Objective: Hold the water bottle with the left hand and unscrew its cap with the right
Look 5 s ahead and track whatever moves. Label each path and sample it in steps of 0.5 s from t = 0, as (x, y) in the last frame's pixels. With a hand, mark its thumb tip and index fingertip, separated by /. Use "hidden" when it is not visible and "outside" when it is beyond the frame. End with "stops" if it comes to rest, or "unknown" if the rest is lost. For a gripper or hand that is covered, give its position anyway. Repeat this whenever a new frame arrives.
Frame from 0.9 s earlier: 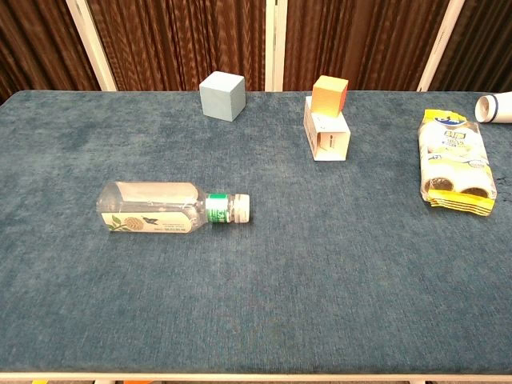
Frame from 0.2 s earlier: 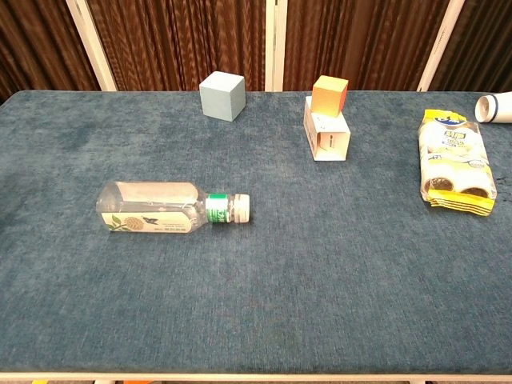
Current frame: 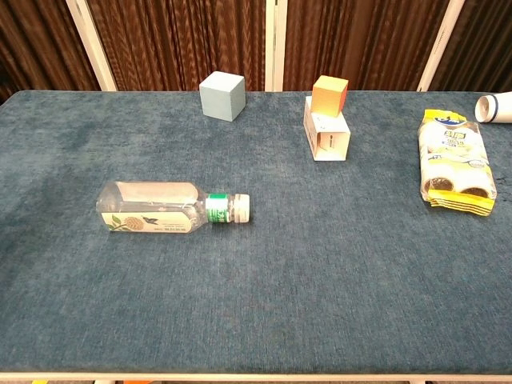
clear plastic bottle: (166, 207) (166, 207) (166, 207) (170, 211) (206, 166) (241, 138) (246, 138) (246, 139) (246, 139) (243, 142) (244, 146)
white bottle cap: (242, 208) (242, 208) (242, 208) (247, 204) (290, 129) (338, 79) (343, 75) (343, 78) (343, 78) (341, 84) (342, 89)
left robot hand: outside (111, 225)/(159, 158) (143, 231)/(173, 183) (158, 232)/(177, 187) (193, 194)/(205, 138) (228, 173)/(238, 104) (234, 172)/(242, 103) (235, 172)/(242, 104) (234, 173)/(242, 104) (232, 175)/(240, 107) (232, 178)/(241, 110)
right robot hand: outside outside outside outside outside (439, 108)/(370, 46) (401, 126)/(337, 59) (380, 136)/(313, 70) (388, 125)/(318, 66) (396, 130)/(325, 66) (394, 125)/(319, 63)

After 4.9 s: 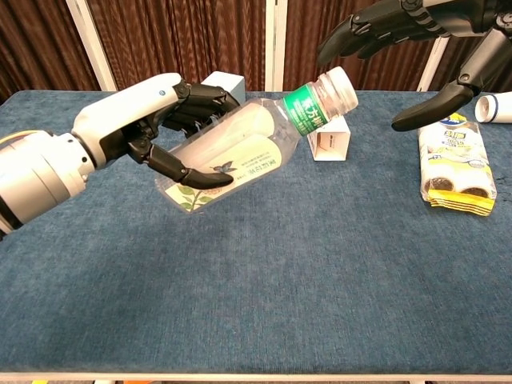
clear plastic bottle: (244, 146) (244, 146) (246, 144) (248, 140) (244, 136) (243, 139) (243, 138) (244, 134) (243, 130) (225, 142) (177, 185)
white bottle cap: (342, 89) (343, 89) (346, 86) (349, 77) (344, 70) (346, 76) (348, 72) (349, 65) (347, 59) (369, 50) (397, 113)
left robot hand: (232, 178)/(241, 110) (232, 178)/(241, 110) (233, 177)/(242, 109) (235, 174)/(243, 104) (231, 170)/(239, 101) (231, 173)/(238, 104) (231, 172)/(238, 103) (232, 168)/(238, 99) (231, 166)/(238, 96) (211, 173)/(220, 108) (164, 209)/(184, 160)
right robot hand: (394, 124)/(319, 62) (395, 127)/(321, 67) (388, 118)/(320, 64) (371, 99)/(321, 61) (373, 98)/(329, 56) (376, 98)/(329, 61) (374, 96)/(327, 59) (368, 91)/(326, 54) (360, 80)/(324, 48) (383, 68)/(348, 43) (411, 128)/(379, 108)

